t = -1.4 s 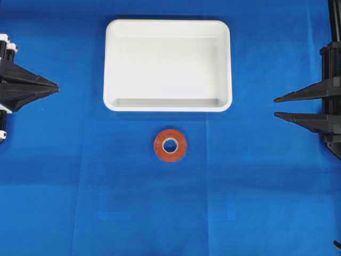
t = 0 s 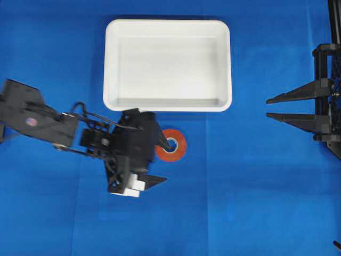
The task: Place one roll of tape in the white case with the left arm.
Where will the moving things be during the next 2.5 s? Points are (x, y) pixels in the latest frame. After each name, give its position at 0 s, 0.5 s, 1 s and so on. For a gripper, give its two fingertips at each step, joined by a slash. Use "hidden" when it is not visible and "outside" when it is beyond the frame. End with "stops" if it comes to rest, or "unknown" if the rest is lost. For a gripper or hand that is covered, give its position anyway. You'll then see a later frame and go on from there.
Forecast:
orange tape roll: (170, 145) (170, 145) (170, 146) (172, 136) (168, 91) (164, 66)
robot's left gripper: (170, 146)/(164, 182) (172, 141)/(170, 174) (167, 151)/(166, 163) (171, 146)/(169, 159) (172, 78)/(172, 90) (170, 74)/(172, 85)
robot's right gripper: (273, 98)/(273, 98) (270, 99)/(270, 99) (270, 100)/(270, 100) (270, 100)/(270, 100) (269, 100)/(269, 100) (266, 101)/(266, 101)

